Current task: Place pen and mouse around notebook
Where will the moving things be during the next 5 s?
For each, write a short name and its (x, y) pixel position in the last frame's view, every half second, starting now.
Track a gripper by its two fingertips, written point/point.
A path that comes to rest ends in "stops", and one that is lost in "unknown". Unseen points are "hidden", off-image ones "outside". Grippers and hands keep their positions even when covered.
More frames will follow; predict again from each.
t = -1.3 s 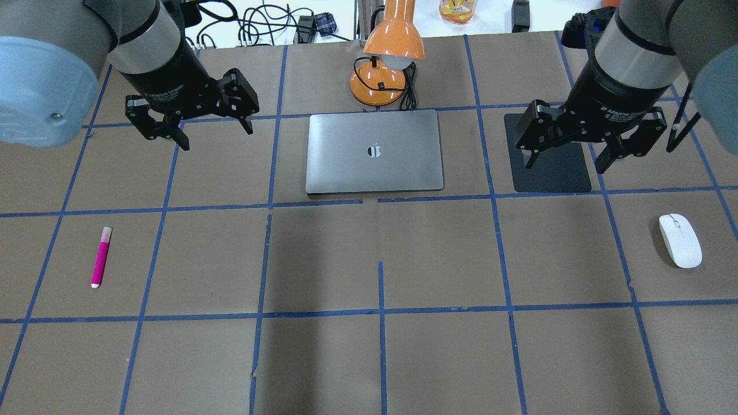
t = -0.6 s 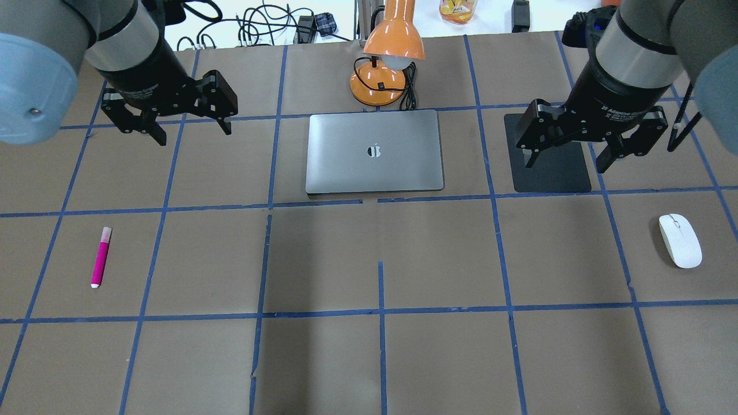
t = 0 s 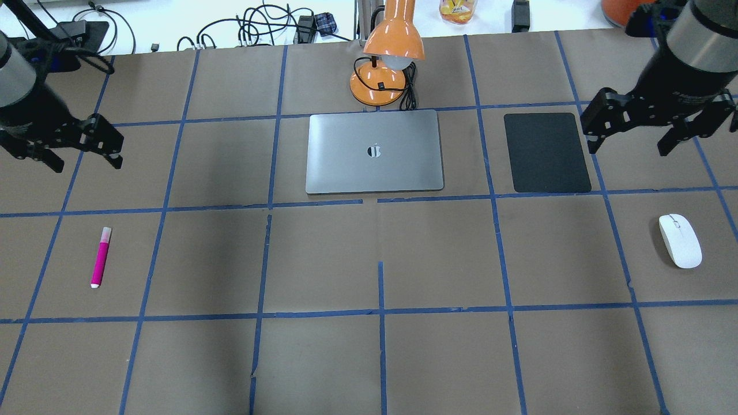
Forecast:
pink marker pen: (100, 257) (100, 257) (100, 257) (108, 254) (149, 239) (190, 224) (235, 211) (310, 224) (375, 236) (377, 242) (376, 244)
white computer mouse: (680, 240) (680, 240) (680, 240) (680, 240) (680, 240) (680, 240) (680, 240) (680, 240) (682, 239) (687, 225) (667, 190)
robot's left gripper: (64, 168)/(118, 165) (50, 217)/(94, 218) (74, 244)/(113, 241) (86, 251)/(120, 248) (103, 251)/(111, 250) (133, 234)/(140, 231) (227, 206)/(233, 200) (336, 211)/(339, 203) (367, 239)/(368, 232) (367, 240)/(372, 220) (334, 206)/(364, 172)
robot's right gripper: (588, 150)/(653, 152) (641, 163)/(695, 162) (652, 185)/(699, 182) (657, 210)/(699, 206) (654, 223)/(695, 220) (654, 231)/(695, 228) (652, 233)/(693, 230) (653, 235)/(688, 233) (659, 237)/(685, 235) (668, 220)/(696, 218) (627, 172)/(656, 170)

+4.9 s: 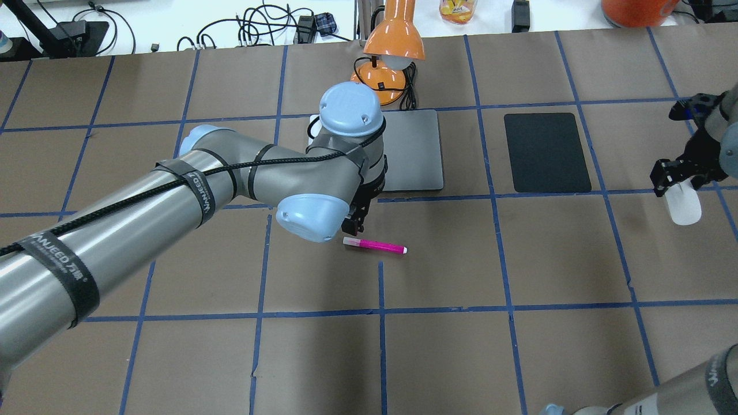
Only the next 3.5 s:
white computer mouse: (681, 198) (608, 152) (565, 135) (546, 137) stops
robot's left gripper: (344, 215)/(369, 180) (268, 178)/(317, 156) (193, 169)/(250, 159) (168, 153)/(227, 144) stops
robot's right gripper: (641, 180)/(669, 178) (575, 135)/(602, 134) (535, 125)/(560, 127) (530, 133)/(555, 135) (528, 130)/(568, 133) (545, 110)/(592, 113) (545, 117)/(604, 118) (543, 151)/(605, 153)

